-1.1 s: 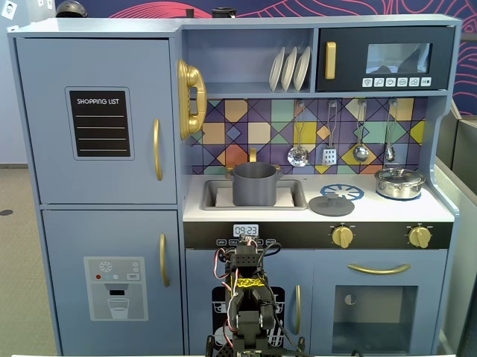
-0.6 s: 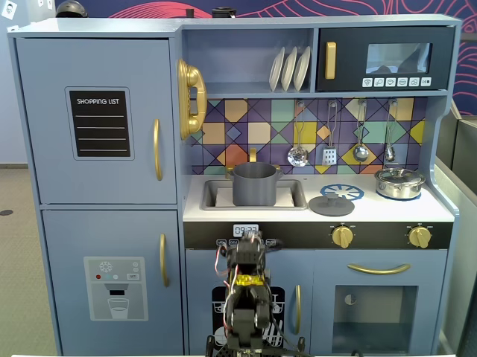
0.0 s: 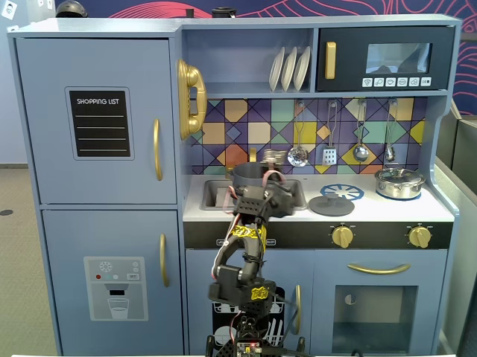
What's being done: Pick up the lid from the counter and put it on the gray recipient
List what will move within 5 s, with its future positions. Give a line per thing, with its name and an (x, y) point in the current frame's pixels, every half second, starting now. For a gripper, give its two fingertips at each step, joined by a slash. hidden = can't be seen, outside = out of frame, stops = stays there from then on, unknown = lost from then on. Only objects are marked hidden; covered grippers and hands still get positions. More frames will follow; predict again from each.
gray pot lid: (331, 205) (331, 205) (331, 205) (331, 205) (333, 204) (336, 199) (317, 174) (294, 163) (278, 165) (262, 167) (256, 168)
black robot gripper: (271, 195)/(291, 200) (309, 201)/(332, 204) (319, 201)/(340, 205) (325, 199)/(345, 203) (330, 196)/(344, 199) (332, 190)/(341, 192) (312, 167)/(321, 169) (290, 155)/(299, 156) (274, 158)/(283, 158) (258, 160)/(267, 160) (251, 161)/(263, 162)

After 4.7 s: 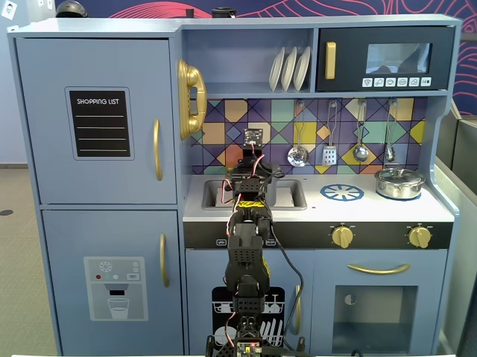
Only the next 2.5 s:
black robot gripper: (251, 161)/(260, 161) (251, 162)/(266, 163) (248, 176)/(265, 177) (247, 221)/(256, 222) (246, 255)/(251, 255) (245, 259)/(250, 259)

